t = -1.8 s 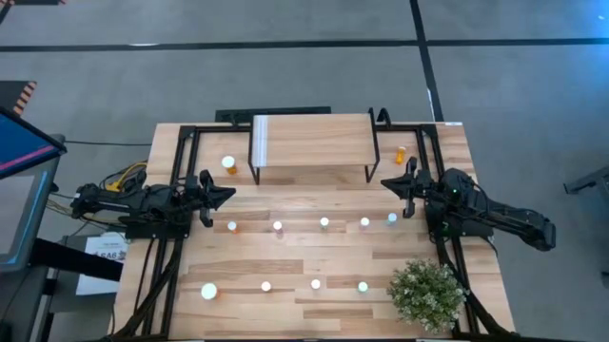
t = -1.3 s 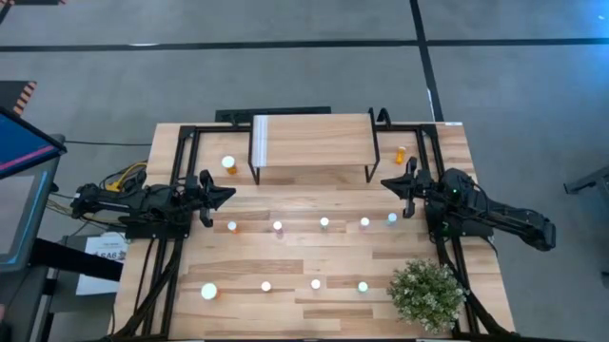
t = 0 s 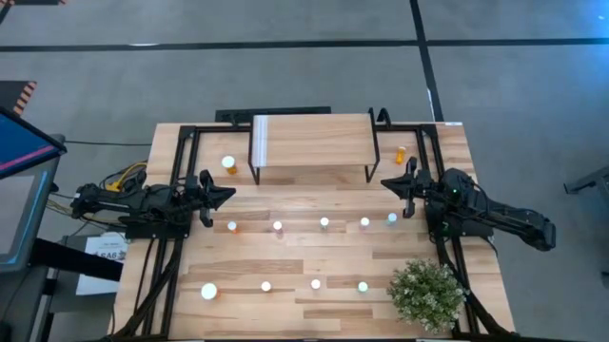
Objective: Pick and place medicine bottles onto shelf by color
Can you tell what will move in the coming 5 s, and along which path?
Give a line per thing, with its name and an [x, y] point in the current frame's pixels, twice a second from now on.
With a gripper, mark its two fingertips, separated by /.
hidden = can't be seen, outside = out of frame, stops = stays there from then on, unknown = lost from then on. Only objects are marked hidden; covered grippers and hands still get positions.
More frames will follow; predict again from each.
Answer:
robot's left gripper: [237, 192]/[237, 192] [237, 192]/[237, 192] [237, 192]/[237, 192] [237, 192]/[237, 192] [235, 195]/[235, 195] [235, 193]/[236, 197] [238, 202]/[238, 209] [237, 206]/[237, 213] [236, 217]/[236, 224] [232, 218]/[233, 230] [231, 218]/[232, 232]

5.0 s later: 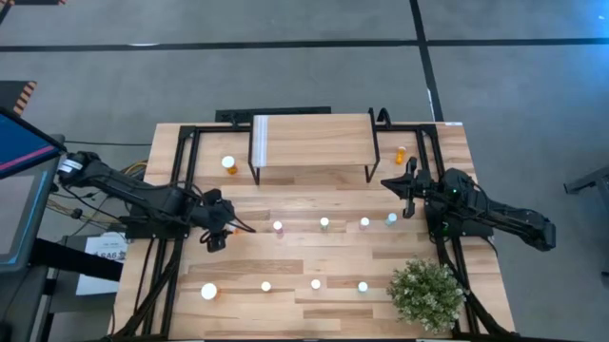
small orange bottle with white cap: [234, 228] [234, 228] [234, 228] [234, 228] [234, 228] [238, 224] [247, 202] [254, 178] [259, 153] [264, 128] hidden
robot's left gripper: [231, 218]/[232, 232] [231, 218]/[233, 232] [232, 217]/[234, 231] [231, 217]/[234, 229] [234, 221]/[235, 227] [238, 220]/[239, 226] [248, 196]/[250, 202] [253, 174]/[255, 180] [261, 145]/[264, 151] [268, 126]/[270, 131] [262, 118]/[265, 123]

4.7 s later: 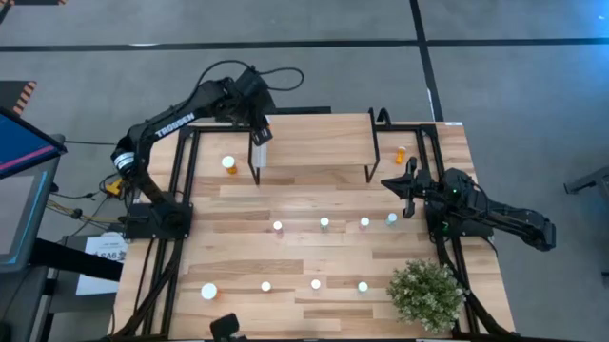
robot's left gripper: [265, 119]/[267, 124] [262, 117]/[264, 122] [265, 119]/[268, 124] [264, 117]/[267, 123] [265, 118]/[268, 123] [263, 120]/[267, 126] [262, 121]/[268, 129] [253, 112]/[259, 123] [237, 110]/[244, 121] [235, 144]/[240, 155] [239, 167]/[241, 178]

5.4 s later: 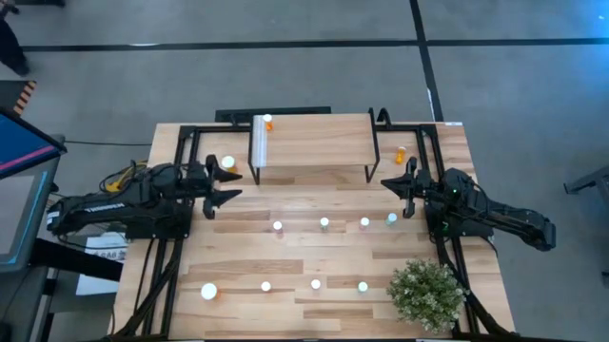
robot's left gripper: [242, 177]/[242, 190] [239, 175]/[238, 189] [238, 164]/[239, 176] [237, 163]/[237, 175] [240, 168]/[240, 181] [242, 171]/[242, 183] stops
robot's right gripper: [381, 183]/[381, 182] [381, 183]/[381, 182] [386, 172]/[386, 171] [398, 164]/[398, 161] [374, 185]/[373, 183] [367, 217]/[367, 214] [364, 228]/[364, 226] [363, 229]/[364, 218] [361, 226]/[363, 214] [365, 229]/[367, 217] [365, 228]/[366, 218]

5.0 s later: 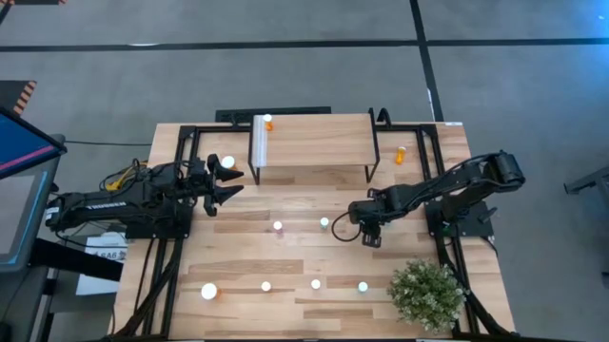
small pink bottle with white cap: hidden hidden hidden hidden hidden hidden [324, 195] [318, 174] [312, 154] [306, 138] [298, 136]
robot's right gripper: [365, 228]/[366, 218] [361, 228]/[362, 219] [361, 227]/[362, 220] [360, 228]/[361, 221] [342, 225]/[342, 218] [332, 216]/[333, 208] [322, 198]/[323, 191] [316, 178]/[318, 171] [307, 155]/[309, 148] [304, 139]/[306, 132] [298, 139]/[301, 133]

